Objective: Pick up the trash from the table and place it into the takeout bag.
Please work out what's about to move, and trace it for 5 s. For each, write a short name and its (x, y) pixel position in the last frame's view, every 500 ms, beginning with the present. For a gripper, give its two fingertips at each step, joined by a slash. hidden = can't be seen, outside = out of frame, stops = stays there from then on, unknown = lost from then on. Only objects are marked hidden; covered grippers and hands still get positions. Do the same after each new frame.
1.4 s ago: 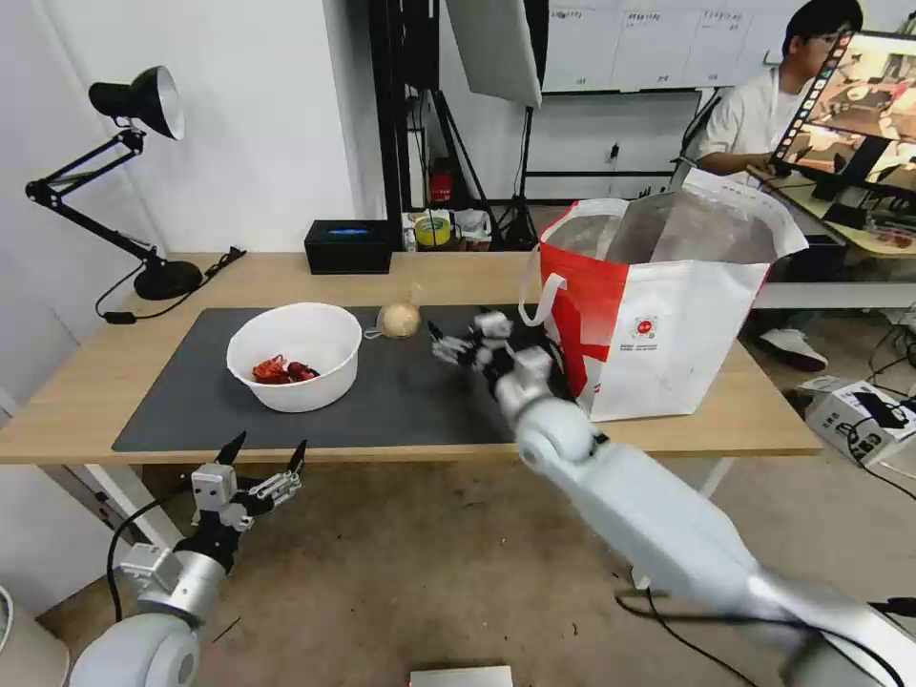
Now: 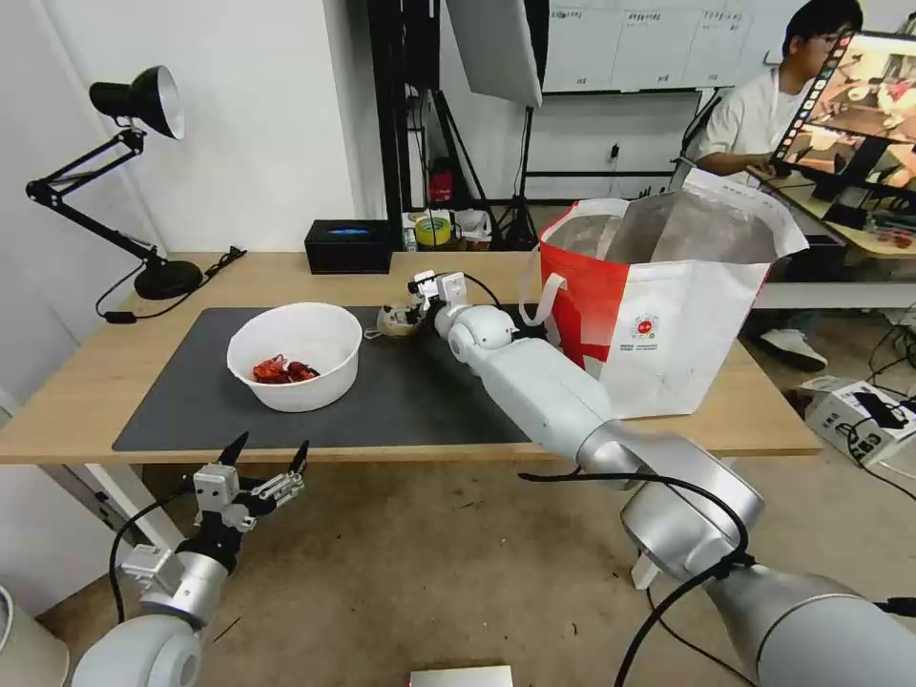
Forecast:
bun in clear plastic bag: (396, 319) (397, 316) (397, 313) (401, 305) (431, 295) (501, 306) (572, 258) (644, 210) hidden hidden hidden
robot's right gripper: (430, 294)/(387, 307) (429, 301)/(387, 316) (420, 310)/(397, 318) (409, 296)/(409, 296) (448, 295)/(447, 295) (515, 302)/(515, 303) (617, 223)/(617, 223) (657, 217)/(652, 217) (665, 224)/(624, 229) (665, 230)/(600, 236) (655, 338)/(589, 343)

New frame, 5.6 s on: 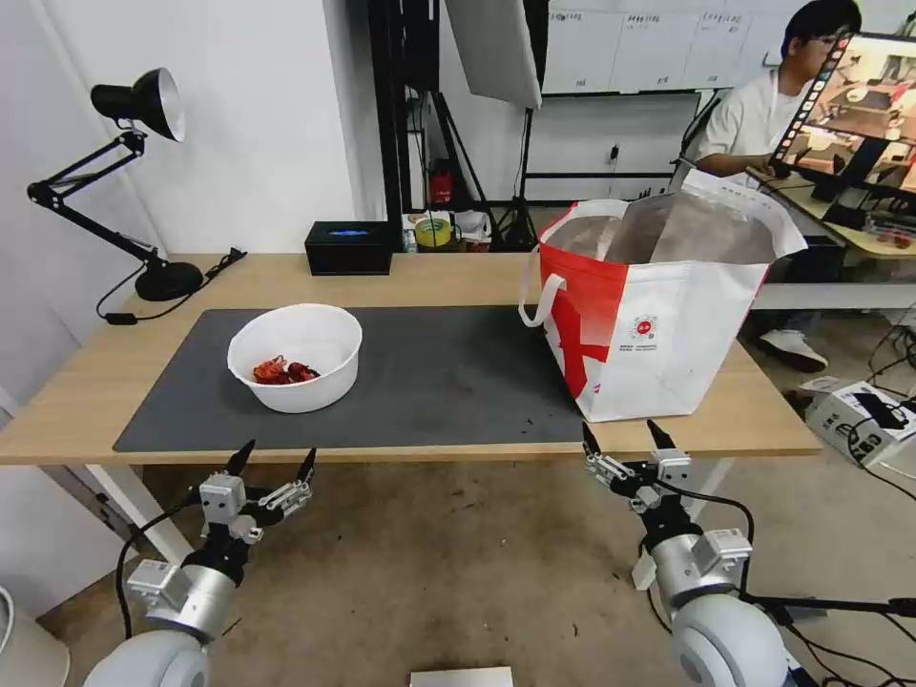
white bowl with crayfish shells: (295, 356) (295, 356) (295, 356) (295, 356) (295, 356) (295, 356) (295, 356) (295, 356) (297, 352) (307, 331) (358, 263)
robot's left gripper: (251, 445)/(315, 452) (251, 446)/(314, 453) (242, 437)/(307, 444) (208, 385)/(275, 389) (205, 330)/(264, 333) (209, 352)/(261, 348) (214, 362)/(265, 349) (223, 362)/(262, 352) (246, 360)/(256, 357) (261, 329)/(261, 329) (316, 248)/(316, 248)

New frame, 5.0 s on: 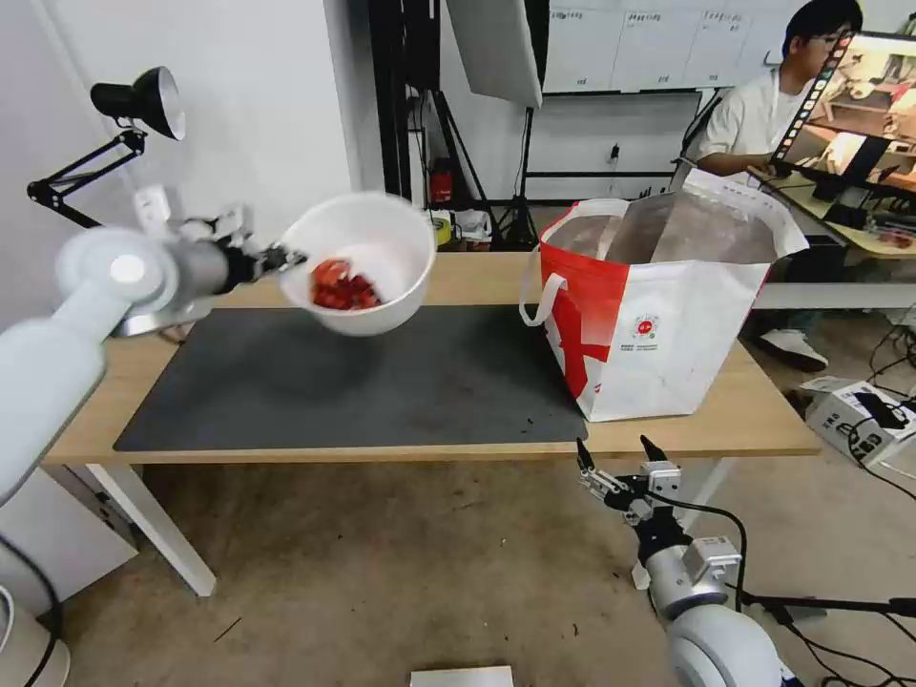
white bowl with crayfish shells: (358, 263) (475, 166) (627, 136) (616, 171) (629, 192) (621, 238) (617, 296) hidden hidden hidden hidden
robot's left gripper: (316, 248)/(316, 248) (422, 157)/(422, 157) (542, 135)/(542, 135) (547, 161)/(548, 161) (558, 167)/(558, 167) (591, 213)/(591, 213) (568, 233)/(597, 236) (520, 180)/(580, 183) (364, 204)/(419, 206) (272, 269)/(327, 267) (205, 344)/(266, 340)

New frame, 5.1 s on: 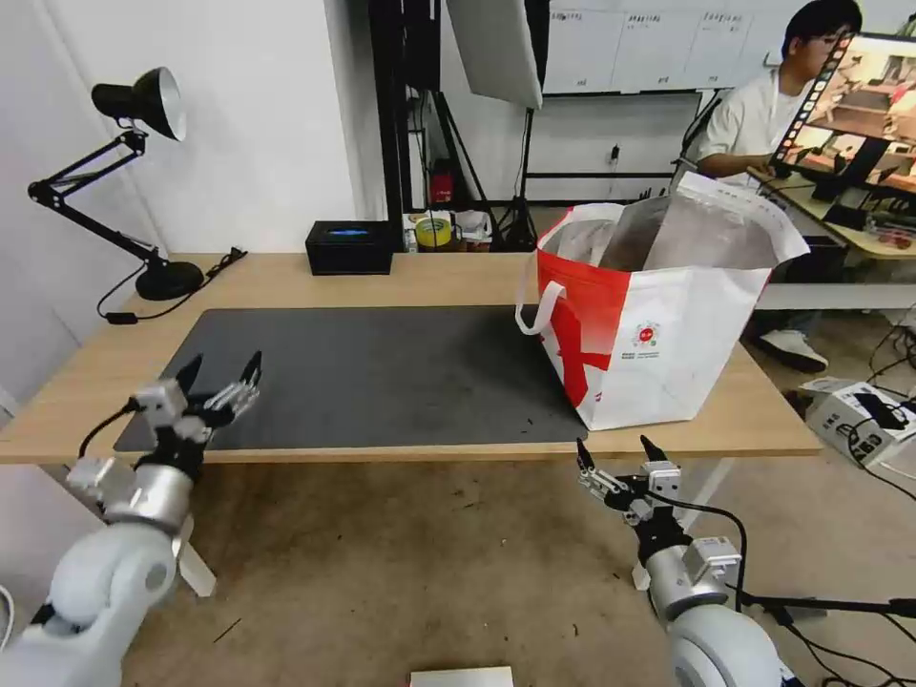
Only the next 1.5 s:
robot's left gripper: (197, 361)/(259, 355) (183, 429)/(248, 421) (185, 443)/(248, 434) (185, 444)/(248, 435)

